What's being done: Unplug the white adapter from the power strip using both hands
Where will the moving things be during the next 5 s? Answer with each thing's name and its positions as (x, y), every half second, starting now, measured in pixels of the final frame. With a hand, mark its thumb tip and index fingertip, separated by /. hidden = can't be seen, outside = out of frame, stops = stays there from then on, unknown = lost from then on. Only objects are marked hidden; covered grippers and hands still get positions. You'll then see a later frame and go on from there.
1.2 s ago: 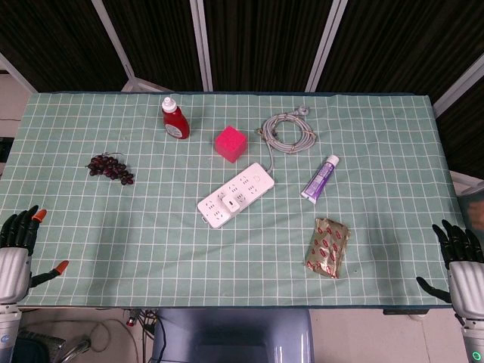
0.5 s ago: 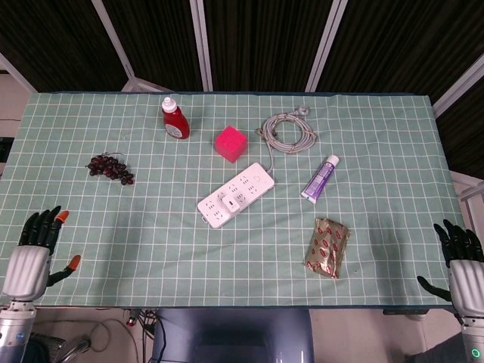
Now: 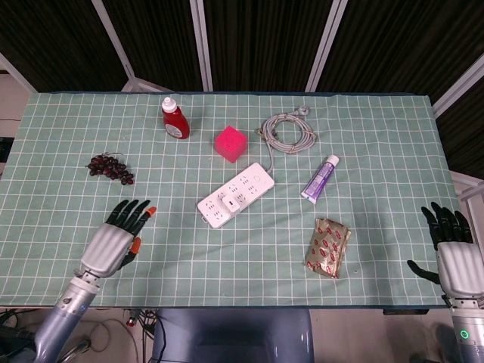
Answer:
left robot hand: (139, 239)/(155, 208) (185, 237)/(205, 211) (198, 234)/(217, 213) (197, 233)/(215, 214) (201, 232)/(218, 213) stops
right robot hand: (408, 262)/(422, 207) (387, 239)/(392, 183) (367, 229)/(366, 173) (344, 220)/(338, 165) (325, 218)/(313, 166) (298, 219)/(277, 172) (271, 224)/(249, 185) (254, 227)/(236, 193) (244, 223)/(227, 192) (240, 219)/(224, 187) (239, 218)/(225, 187)

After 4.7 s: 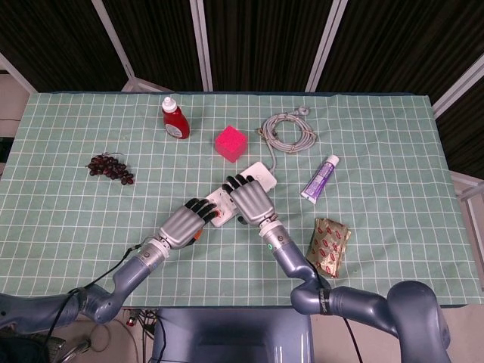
white adapter: (232, 203) (231, 202) (231, 202) (231, 202) (231, 202) (231, 202) (231, 200) (230, 196) (230, 190) (247, 180) (294, 198)
left robot hand: (202, 230)/(218, 213) (201, 230)/(218, 212) (200, 229)/(217, 212) (200, 228)/(216, 212) (200, 229)/(216, 212) (200, 229)/(216, 212) (200, 229)/(217, 212) (200, 229)/(216, 212) (199, 230)/(215, 213) (192, 216)/(205, 194) (151, 203)/(160, 173)
right robot hand: (239, 218)/(223, 186) (239, 218)/(226, 188) (238, 218)/(226, 189) (237, 217)/(225, 190) (237, 215)/(225, 191) (237, 214)/(225, 191) (237, 213)/(227, 189) (235, 207)/(225, 183) (235, 200)/(226, 175) (251, 191)/(244, 165) (297, 210)/(293, 183)

